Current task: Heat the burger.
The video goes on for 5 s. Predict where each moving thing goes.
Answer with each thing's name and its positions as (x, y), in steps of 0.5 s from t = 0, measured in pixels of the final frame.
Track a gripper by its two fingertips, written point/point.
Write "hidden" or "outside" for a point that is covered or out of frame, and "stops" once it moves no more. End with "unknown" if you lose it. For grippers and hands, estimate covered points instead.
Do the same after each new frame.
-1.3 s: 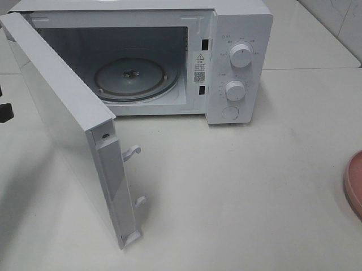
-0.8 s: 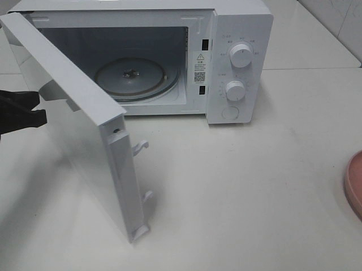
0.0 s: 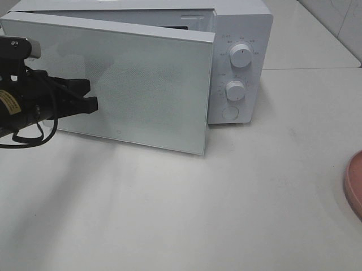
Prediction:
white microwave door: (115, 82) (115, 74) (115, 72) stops
black robot gripper: (97, 104)/(89, 86) (130, 90)/(118, 76) (164, 92)/(152, 77) (194, 91)/(182, 76) (195, 76)/(184, 61) (185, 78)/(179, 57) (125, 134)/(131, 96) (26, 143)/(29, 96) outside outside outside

